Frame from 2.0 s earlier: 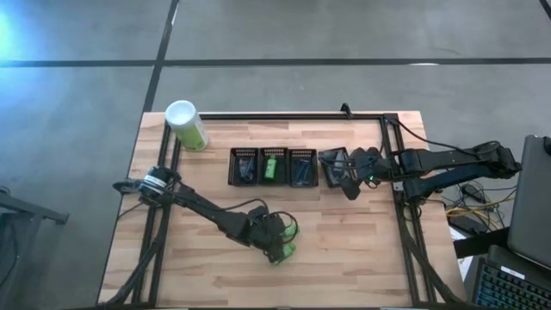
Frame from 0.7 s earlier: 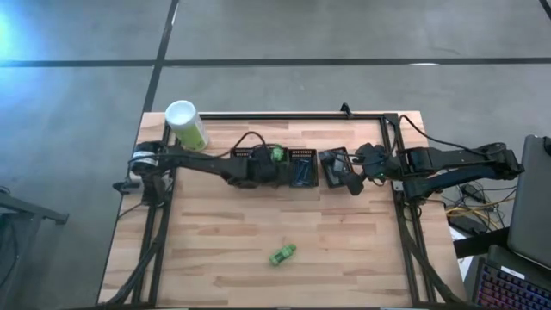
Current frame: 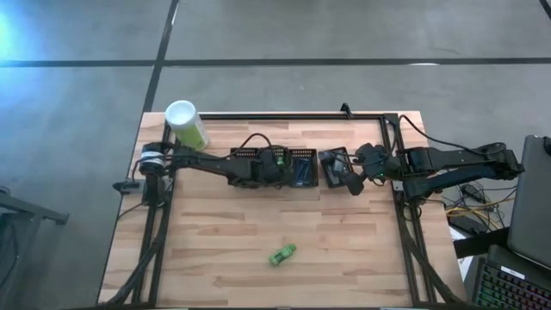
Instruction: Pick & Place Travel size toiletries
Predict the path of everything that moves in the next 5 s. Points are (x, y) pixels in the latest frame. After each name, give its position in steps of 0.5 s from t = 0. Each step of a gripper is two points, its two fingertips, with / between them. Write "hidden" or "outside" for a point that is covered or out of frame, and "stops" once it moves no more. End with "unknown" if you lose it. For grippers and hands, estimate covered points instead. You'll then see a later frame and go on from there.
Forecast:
small green bottle: (282, 254) (282, 254) (283, 255) (284, 256) (285, 256) (285, 255) (285, 254) (284, 251) (281, 245) (279, 239) (278, 180)
robot's left gripper: (274, 169)/(286, 170) (290, 221)/(294, 238) (283, 249)/(289, 267) (282, 248)/(289, 266) (284, 249)/(290, 266) (284, 249)/(290, 265) (284, 248)/(290, 265) (282, 250)/(286, 267) (282, 253)/(285, 263) (282, 238)/(288, 244) (284, 180)/(291, 182)

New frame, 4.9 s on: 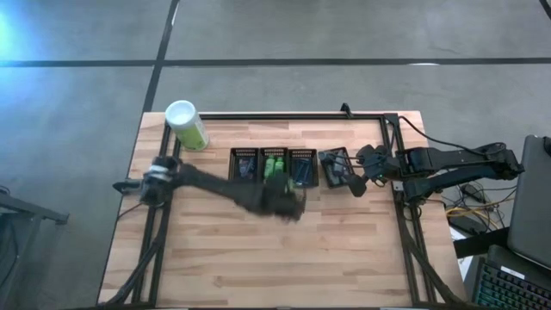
small green bottle: (280, 184) (273, 163) (273, 164) hidden (274, 166) stops
robot's left gripper: (285, 192)/(292, 194) (275, 167)/(281, 168) (273, 162)/(282, 163) (273, 160)/(285, 164) (257, 154)/(269, 161) (260, 160)/(262, 169) (232, 158)/(234, 169) (221, 161)/(223, 171) (222, 162)/(223, 172) (212, 160)/(214, 172) (216, 168)/(217, 182)
robot's right gripper: (344, 176)/(356, 163) (345, 177)/(357, 163) (345, 177)/(357, 163) (344, 176)/(356, 163) (344, 179)/(356, 165) (355, 195)/(354, 179) (372, 192)/(367, 177) (361, 196)/(360, 181) (357, 198)/(357, 183) stops

